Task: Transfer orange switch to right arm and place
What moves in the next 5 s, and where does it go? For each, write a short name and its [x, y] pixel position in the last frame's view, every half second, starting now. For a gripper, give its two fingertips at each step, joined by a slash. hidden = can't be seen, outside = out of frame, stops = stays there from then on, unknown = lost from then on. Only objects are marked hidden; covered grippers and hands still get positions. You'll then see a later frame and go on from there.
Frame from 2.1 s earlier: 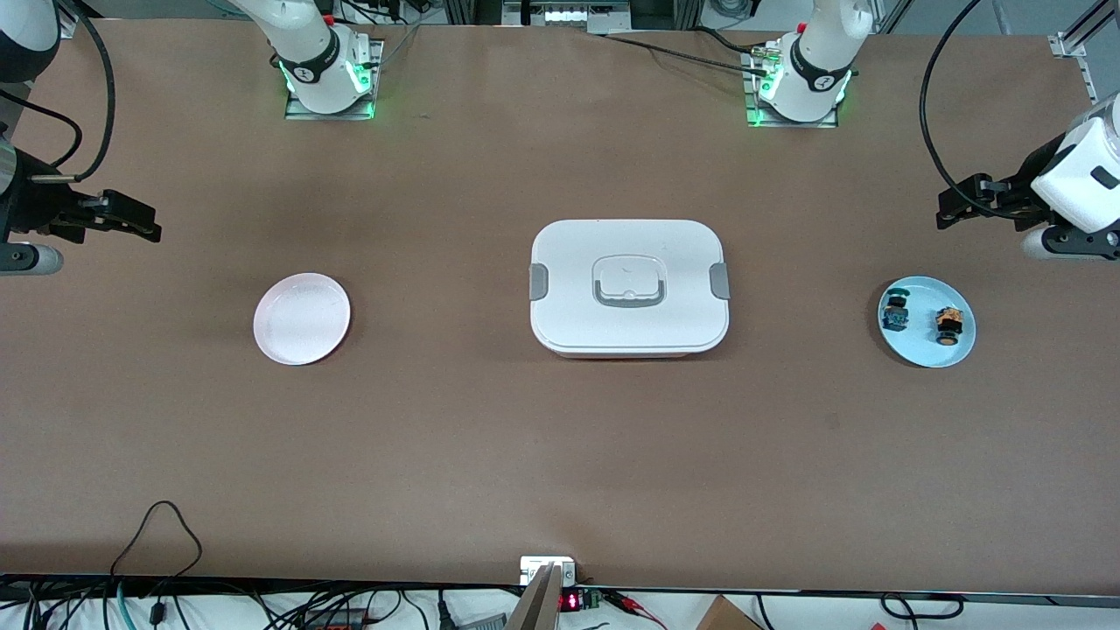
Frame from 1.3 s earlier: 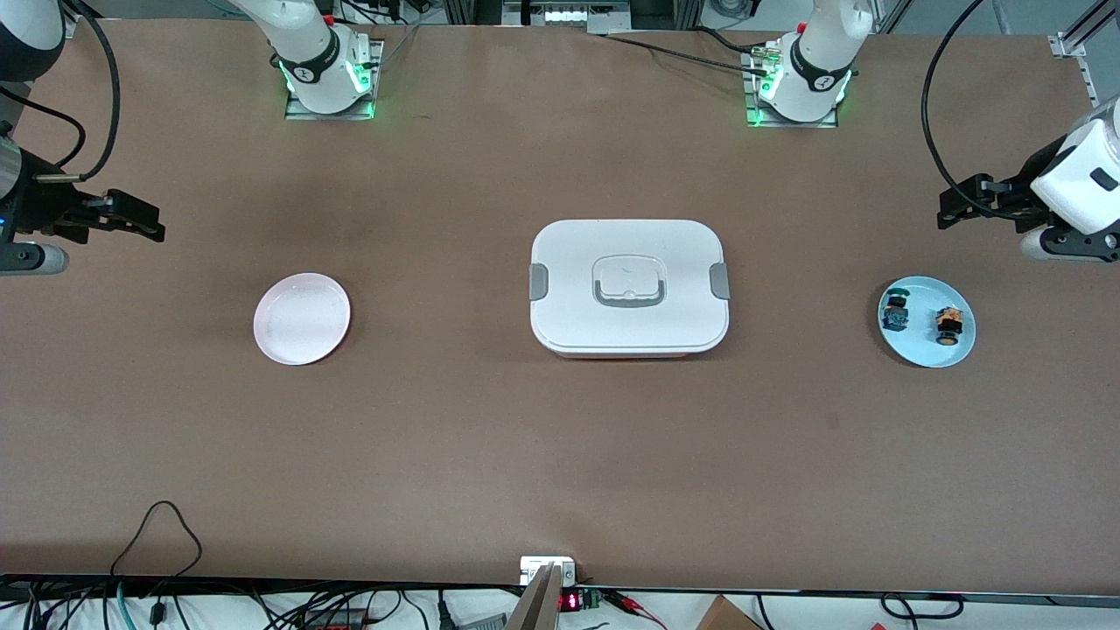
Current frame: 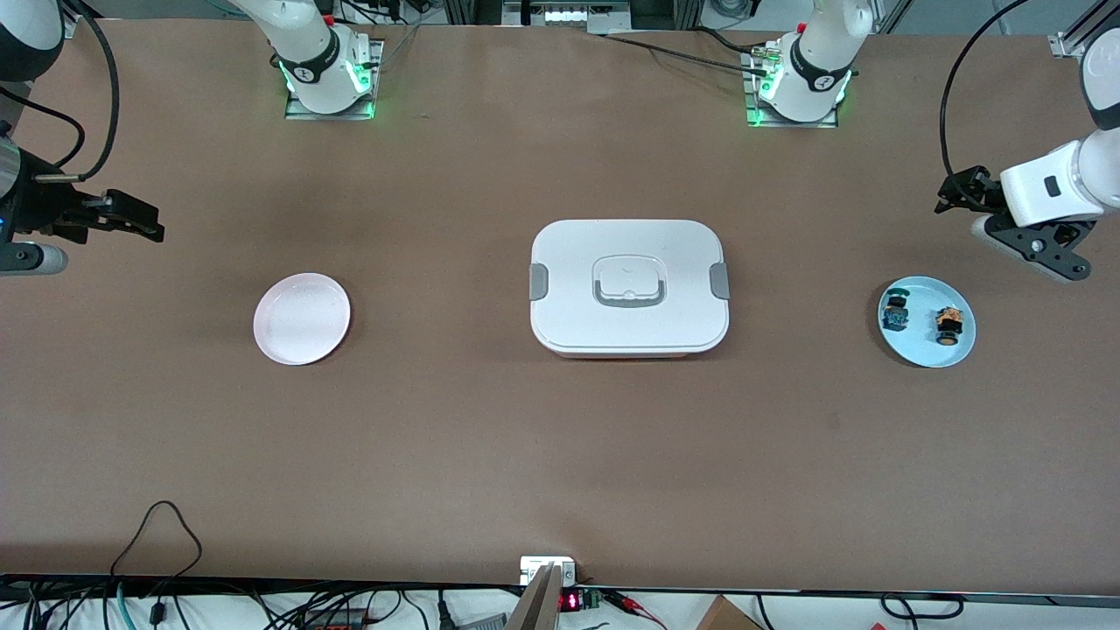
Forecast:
robot's left gripper: [940, 208]/[995, 238] [936, 223]/[977, 264] [942, 244]/[961, 292] [953, 280]/[954, 325] [956, 294]/[951, 337] [956, 303]/[952, 345] [954, 306]/[950, 347] [952, 306]/[948, 347] [951, 305]/[948, 346] [947, 311]/[944, 344] [949, 316]/[946, 346]

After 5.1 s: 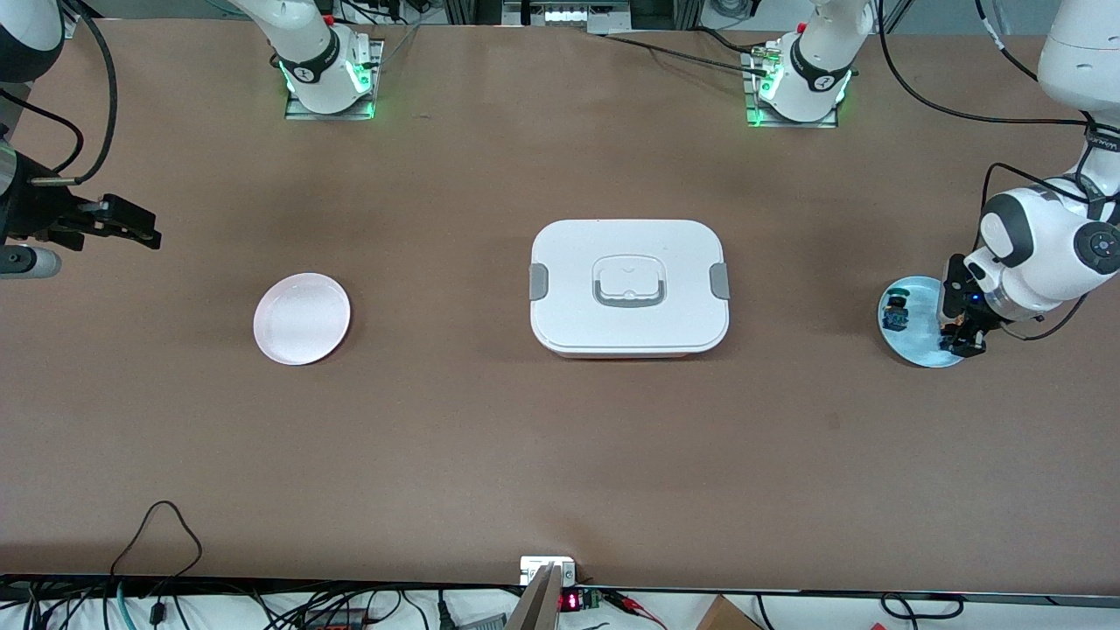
orange and black switch: [949, 326] [945, 326] [941, 327] [880, 304] [792, 271] [695, 226] [622, 198] [584, 185] [574, 186] [560, 187] [558, 187]
robot's left gripper: [949, 318]/[946, 348] [943, 317]/[940, 348] [944, 315]/[938, 349] [881, 283]/[875, 321] [789, 249]/[778, 290] [690, 195]/[681, 241] [609, 168]/[602, 216] [577, 157]/[572, 208] [570, 159]/[567, 210] [554, 163]/[553, 213] [554, 166]/[554, 216]
robot's right gripper: [85, 243]/[155, 242] [83, 249]/[153, 248] [81, 252]/[152, 251] [81, 252]/[152, 251] [77, 252]/[147, 252] [71, 252]/[141, 252] [96, 253]/[163, 251] [194, 255]/[242, 243] [295, 255]/[324, 237] [411, 261]/[414, 247] [505, 220]/[517, 206]

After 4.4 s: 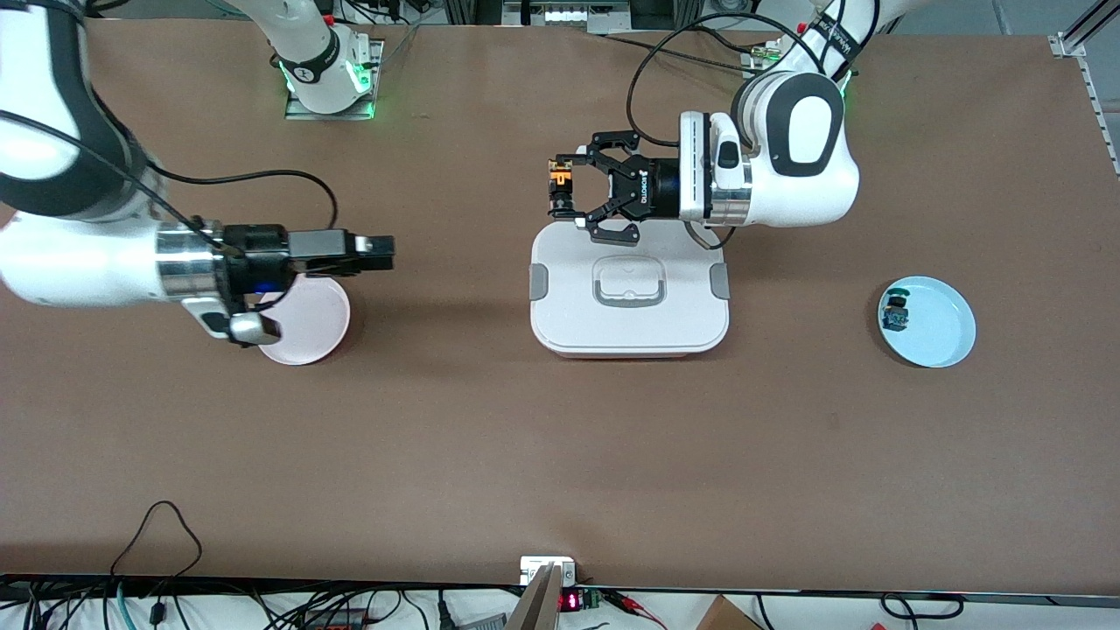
robot's left gripper: [555, 163]/[554, 213] [554, 166]/[554, 216] [551, 163]/[551, 213] [551, 163]/[550, 213] [551, 163]/[550, 213] [551, 163]/[550, 213] [551, 163]/[550, 213] [550, 162]/[550, 213] [550, 162]/[550, 213] [557, 155]/[557, 223] [602, 191]/[607, 261]
robot's right gripper: [391, 259]/[393, 246] [495, 226]/[508, 210] [549, 204]/[560, 191] [553, 207]/[564, 195] [550, 199]/[560, 186] [548, 191]/[557, 176] [552, 189]/[562, 174] stops

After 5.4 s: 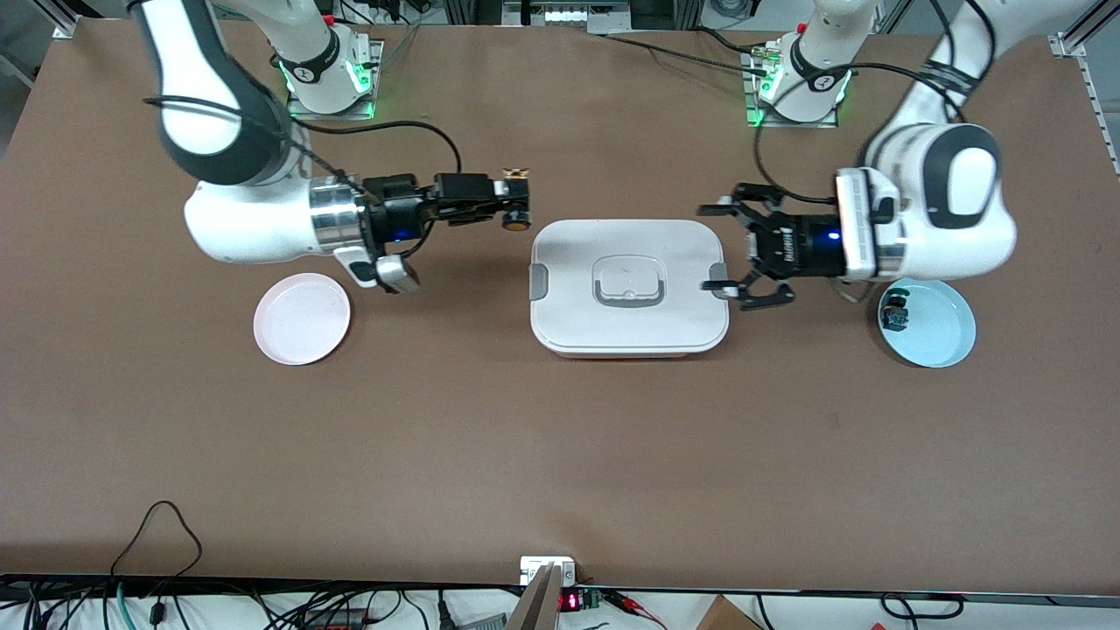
orange and black switch: [516, 200] [445, 225] [373, 251] [324, 274] [313, 291] [302, 308] stops
robot's left gripper: [695, 213]/[699, 282] [806, 208]/[799, 272] [863, 213]/[857, 275] [894, 212]/[897, 276] [881, 189]/[898, 255] [899, 205]/[931, 267] [918, 257]/[967, 316] [937, 261]/[992, 316] [957, 272]/[1021, 323] [935, 262]/[999, 292] [929, 224]/[1002, 236]
robot's right gripper: [528, 197]/[530, 188] [429, 217]/[431, 208] [380, 240]/[390, 227] [305, 285]/[321, 268] [282, 322]/[294, 302] [289, 329]/[298, 309] [287, 322]/[295, 303] [291, 320]/[297, 301] [293, 321]/[299, 303] [290, 329]/[301, 299] [270, 339]/[288, 297]

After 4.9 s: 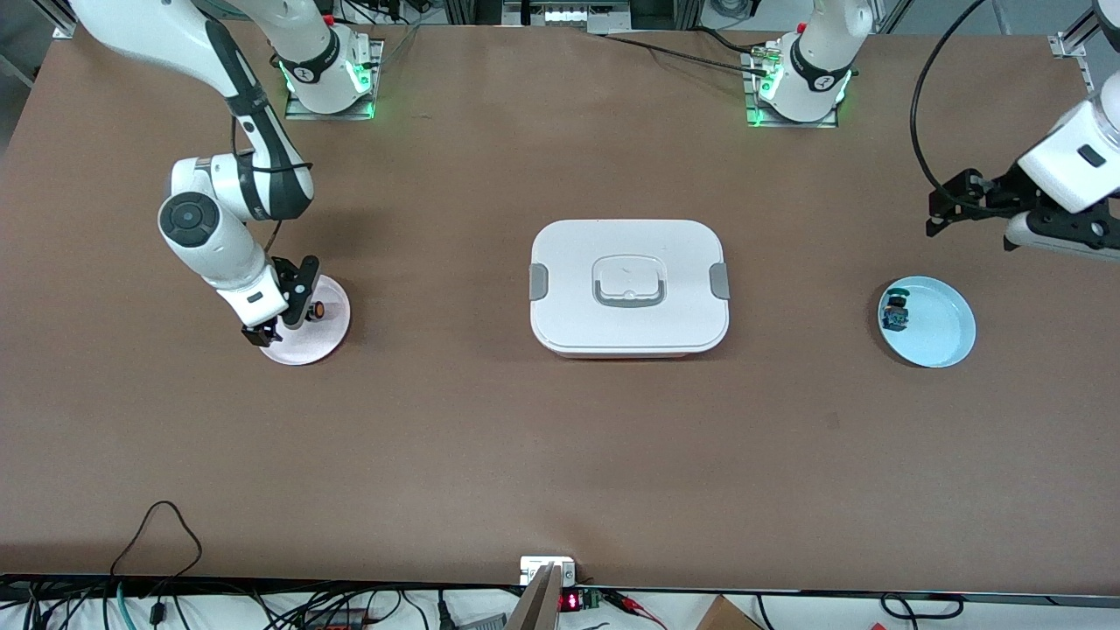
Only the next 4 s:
robot's left gripper: [930, 230]/[1001, 243] [942, 221]/[1018, 228] [960, 222]/[1036, 226] [954, 220]/[1030, 224] [955, 225]/[1030, 229] [962, 237]/[1037, 242] stops
robot's right gripper: [275, 338]/[291, 296] [231, 342]/[262, 297] [199, 315]/[252, 283] [172, 244]/[235, 235] [99, 255]/[164, 256] [112, 257]/[177, 259] [104, 248]/[170, 250] [93, 239]/[160, 240] [81, 233]/[150, 234]

